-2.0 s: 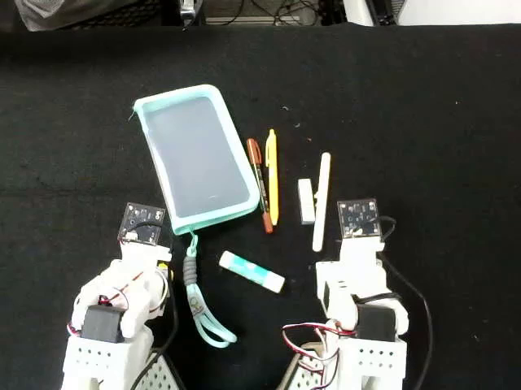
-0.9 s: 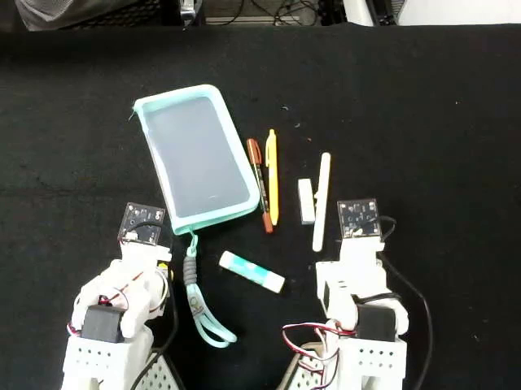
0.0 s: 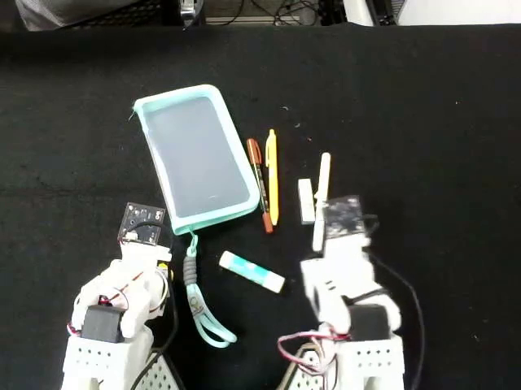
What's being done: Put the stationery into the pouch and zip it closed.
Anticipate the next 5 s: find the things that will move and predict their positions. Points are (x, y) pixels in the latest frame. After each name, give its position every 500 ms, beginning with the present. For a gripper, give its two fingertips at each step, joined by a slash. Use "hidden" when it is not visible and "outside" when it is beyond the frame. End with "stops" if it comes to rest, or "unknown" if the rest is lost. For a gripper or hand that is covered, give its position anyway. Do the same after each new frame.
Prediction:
brown marker pen: (260, 185) (260, 185) (260, 185) (260, 185) (260, 185) (260, 185) (260, 185) (260, 185) (264, 185) (270, 184) (270, 184)
green and white glue stick: (252, 271) (252, 271) (252, 271) (252, 271) hidden hidden hidden hidden (254, 273) (266, 279) (266, 279)
left gripper: (151, 242)/(158, 245) (151, 242)/(158, 245) (150, 242)/(158, 245) (72, 261)/(78, 258) (51, 267)/(58, 262) stops
right gripper: (329, 239)/(336, 238) (287, 239)/(293, 235) (276, 244)/(283, 239) (263, 252)/(270, 246) (228, 239)/(270, 215) (191, 233)/(244, 199) (187, 241)/(226, 214) (191, 239)/(220, 220) (217, 231)/(235, 218) (230, 233)/(238, 226) (227, 229)/(234, 224)

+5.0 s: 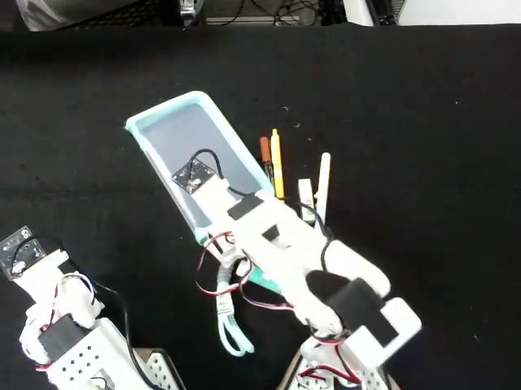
mint zipper pouch: (200, 166) (200, 162) (197, 149) (187, 158) (186, 158) (186, 157) (185, 158) (185, 158) (174, 155) (161, 151) (159, 155)
left gripper: (50, 267)/(57, 262) (52, 235)/(64, 230) (66, 185)/(96, 180) (100, 192)/(156, 194) (117, 196)/(160, 192) (118, 196)/(161, 192) (116, 197)/(161, 193) (122, 202)/(167, 199) (108, 193)/(140, 192) (90, 181)/(105, 183) (86, 172)/(94, 175)
right gripper: (227, 229)/(234, 224) (223, 215)/(229, 210) (205, 184)/(212, 179) (181, 187)/(187, 182) (180, 189)/(186, 184) (180, 188)/(186, 183) (179, 188)/(186, 183) (179, 188)/(186, 183) (189, 187)/(195, 181) (200, 185)/(207, 179) (211, 183)/(218, 177)

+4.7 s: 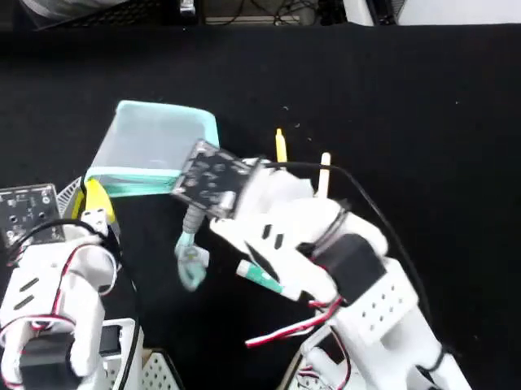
mint zipper pouch: (156, 149) (160, 159) (164, 168) (167, 171) (170, 169) (178, 169) (187, 169) (186, 172) (178, 174) (170, 169) (159, 171)
left gripper: (82, 176)/(90, 179) (88, 170)/(96, 172) (94, 163)/(103, 165) (101, 157)/(109, 158) (108, 152)/(117, 151) (121, 152)/(130, 150) (138, 154)/(147, 152) (147, 152)/(155, 148) (128, 161)/(137, 160) (113, 162)/(122, 161) (101, 166)/(109, 165)
right gripper: (205, 184)/(212, 179) (216, 182)/(222, 176) (226, 179)/(233, 173) (232, 178)/(238, 172) (234, 178)/(240, 172) (239, 176)/(245, 170) (244, 173)/(251, 168) (242, 175)/(248, 169) (240, 176)/(246, 170) (235, 172)/(242, 167) (226, 167)/(232, 161)

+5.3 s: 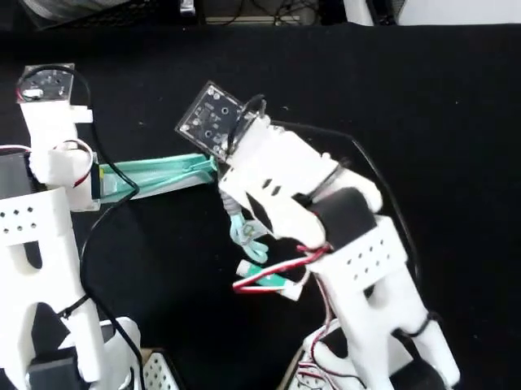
green and white glue stick: (269, 280) (269, 280) (269, 280) (267, 284) (264, 288) (263, 290) hidden hidden (297, 269) hidden hidden
left gripper: (95, 173)/(103, 171) (101, 162)/(108, 160) (101, 169)/(108, 167) stops
right gripper: (219, 163)/(225, 158) (213, 157)/(231, 145) (234, 180)/(273, 152) (251, 215)/(285, 184) (268, 250)/(297, 217) (277, 276)/(301, 242) (274, 291)/(293, 257) (275, 298)/(292, 264) (297, 274)/(317, 241) (292, 277)/(310, 247) (287, 274)/(308, 245)

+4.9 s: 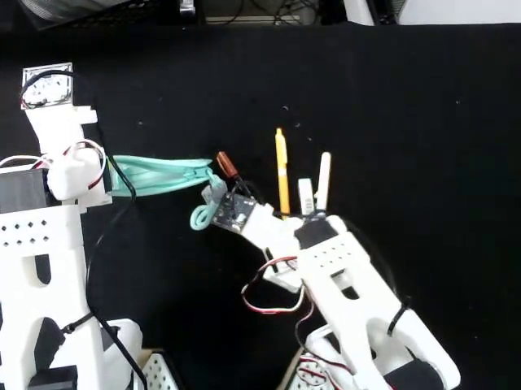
green and white glue stick: hidden hidden hidden hidden hidden (309, 280) hidden hidden (159, 180) (152, 165) (134, 171)
right gripper: (287, 274)/(309, 245) (287, 275)/(308, 247) (283, 277)/(303, 251) (282, 278)/(300, 254) (291, 278)/(304, 260) (296, 275)/(309, 260) (273, 240)/(291, 226) (212, 216)/(231, 196) (152, 191)/(171, 166) (135, 169)/(151, 146) (145, 162)/(171, 125)

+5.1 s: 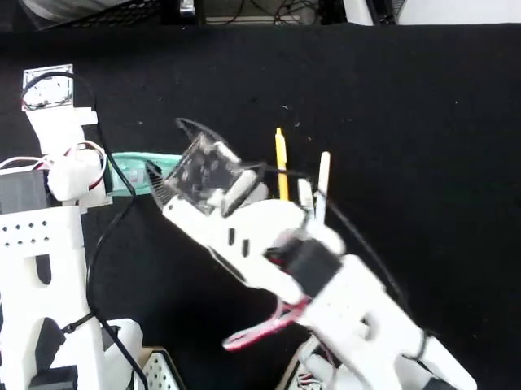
brown marker pen: hidden (247, 193) (247, 193) (246, 193) (249, 203) (264, 229) (281, 246) hidden hidden (275, 253) hidden
yellow pen: (282, 175) (282, 175) (288, 175) (296, 173) stops
right gripper: (147, 161)/(177, 120) (239, 175)/(281, 139) (278, 208)/(319, 189) (259, 220)/(280, 203) (264, 228)/(272, 220) (288, 253)/(294, 247) (304, 269)/(312, 259) (282, 263)/(295, 246) (269, 258)/(284, 240) (267, 253)/(274, 245) (264, 251)/(270, 245)

